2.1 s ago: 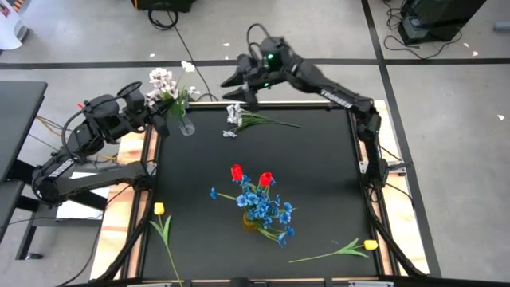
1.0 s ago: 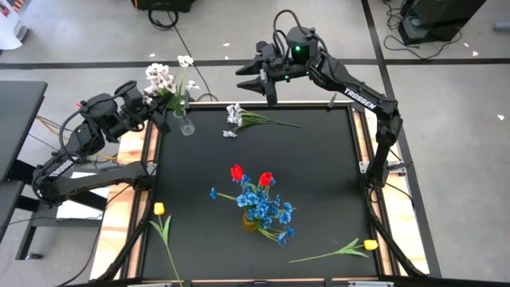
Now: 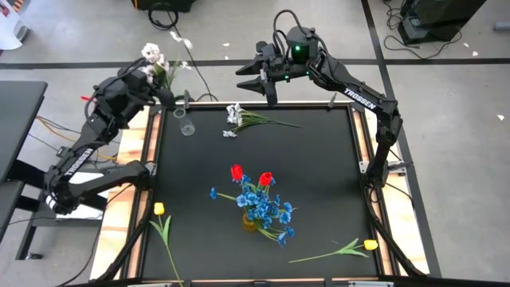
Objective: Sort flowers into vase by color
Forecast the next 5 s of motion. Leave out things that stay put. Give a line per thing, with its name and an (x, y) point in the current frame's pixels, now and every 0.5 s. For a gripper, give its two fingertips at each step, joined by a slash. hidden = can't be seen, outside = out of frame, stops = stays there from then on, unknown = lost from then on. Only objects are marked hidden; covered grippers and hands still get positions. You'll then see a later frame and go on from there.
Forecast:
pale pink flower bunch: (165, 68) (167, 77) (170, 84) (172, 90) (175, 95) (178, 98) (183, 102) (183, 106) stops
robot's left gripper: (165, 71)/(165, 71) (167, 81)/(167, 81) (166, 84)/(166, 84) (166, 90)/(170, 91) (164, 95)/(175, 97) (154, 91)/(170, 95) (134, 75)/(152, 82) (146, 84)/(161, 94) (154, 83)/(167, 91) (155, 86)/(168, 92) (155, 95)/(165, 100)
robot's right gripper: (238, 86)/(237, 73) (238, 85)/(237, 73) (238, 85)/(237, 73) (238, 85)/(236, 73) (238, 85)/(236, 73) (238, 85)/(236, 73) (238, 85)/(236, 73) (238, 85)/(236, 73) (238, 76)/(239, 64) (241, 72)/(245, 62) (270, 116)/(273, 109)

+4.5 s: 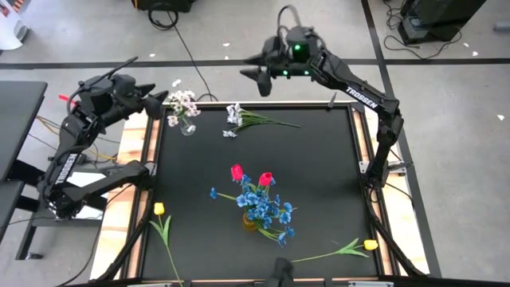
robot's left gripper: (155, 86)/(168, 92) (155, 95)/(165, 100) stops
robot's right gripper: (241, 72)/(245, 62) (270, 116)/(273, 109) (285, 118)/(287, 109) (279, 123)/(281, 115) (282, 125)/(282, 120) (282, 125)/(283, 121) (283, 116)/(283, 116) (288, 103)/(288, 102) (290, 121)/(292, 117) (291, 126)/(292, 123) (289, 125)/(289, 124)

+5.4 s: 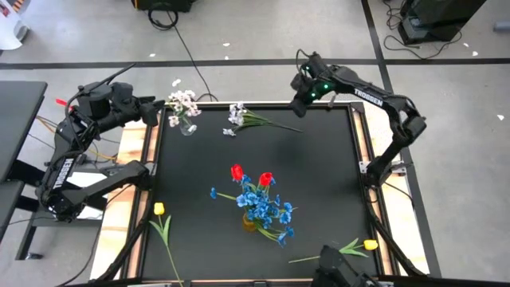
white flower bunch: (251, 120) (251, 120) (250, 112) (249, 105) (246, 90) (234, 49) (218, 44) (208, 50) (200, 56) (189, 60) (176, 67)
robot's left gripper: (156, 98)/(165, 102) (156, 97)/(165, 100) (156, 97)/(165, 100) (156, 98)/(165, 101) (156, 96)/(165, 99) (164, 87)/(171, 92) (195, 78)/(197, 87) (217, 78)/(218, 88) (228, 87)/(228, 89) (217, 92)/(217, 92) (197, 88)/(197, 88)
robot's right gripper: (288, 107)/(288, 107) (282, 121)/(283, 118) (276, 127)/(277, 124) (276, 128)/(276, 127) (278, 109)/(278, 109) (255, 86)/(255, 86) (229, 90)/(229, 90) (224, 97)/(224, 97) (223, 103)/(223, 101) (240, 95)/(240, 92) (274, 85)/(274, 84)

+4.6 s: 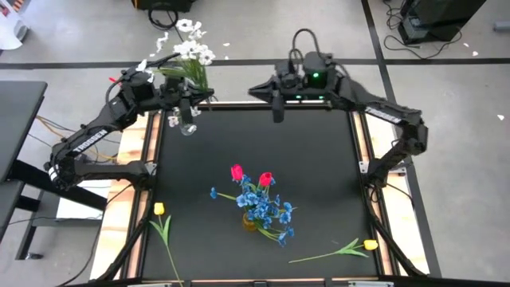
white flower bunch: (186, 61) (173, 68) (159, 76) (146, 84) (126, 77) (115, 72) (124, 78) (138, 84) (153, 92) (164, 97) (164, 97)
robot's left gripper: (212, 91)/(212, 92) (194, 91)/(194, 91) (168, 93)/(168, 93) (167, 95)/(167, 96) (150, 83)/(151, 83) (144, 79)/(144, 79) (151, 85)/(151, 85) (159, 93)/(160, 93) (165, 94)/(169, 95) (163, 96)/(173, 98) (152, 87)/(166, 91)
robot's right gripper: (249, 93)/(249, 91) (278, 82)/(278, 81) (279, 79)/(280, 77) stops

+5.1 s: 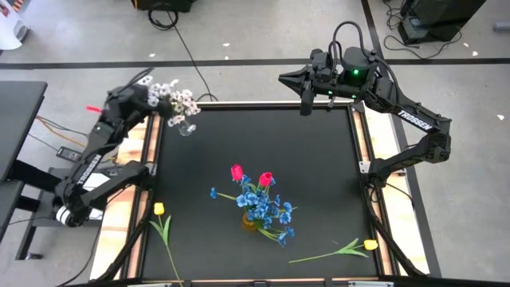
robot's left gripper: (155, 91)/(170, 95) (155, 93)/(171, 99) (142, 89)/(161, 97) (121, 84)/(141, 96) (146, 89)/(154, 101) (153, 90)/(155, 104) (177, 89)/(178, 101) (211, 107)/(215, 121) (207, 118)/(214, 131) (215, 142)/(222, 154) (216, 141)/(221, 155)
robot's right gripper: (279, 79)/(280, 77) (279, 79)/(280, 77) (279, 79)/(280, 77) (279, 79)/(280, 77) (279, 79)/(280, 77) (280, 65)/(281, 63) (273, 63)/(274, 61) (288, 78)/(290, 77) (302, 164)/(304, 163) (320, 213)/(328, 212) (303, 259)/(314, 259)

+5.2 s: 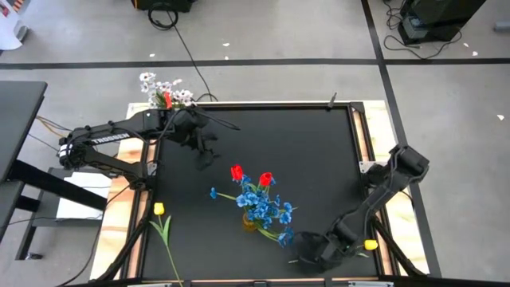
yellow tulip: (342, 251) (342, 251) (342, 251) (342, 251) (342, 251) (342, 252) (341, 237) (339, 212) (308, 179) (266, 159) (251, 154)
robot's left gripper: (217, 139)/(220, 155) (218, 139)/(222, 154) (217, 140)/(223, 153) (216, 140)/(224, 152) (215, 141)/(223, 152) (213, 142)/(220, 154) (213, 142)/(220, 154) (214, 141)/(219, 155) (221, 136)/(224, 152) (223, 120)/(223, 140) (230, 124)/(229, 141)
robot's right gripper: (316, 275)/(326, 271) (342, 250)/(346, 240) (343, 253)/(342, 242) (342, 260)/(340, 251) (345, 257)/(344, 248) (346, 251)/(346, 250) (349, 251)/(349, 250) (339, 215)/(340, 215) (307, 177)/(307, 179) (263, 155)/(263, 157) (242, 148)/(242, 150)

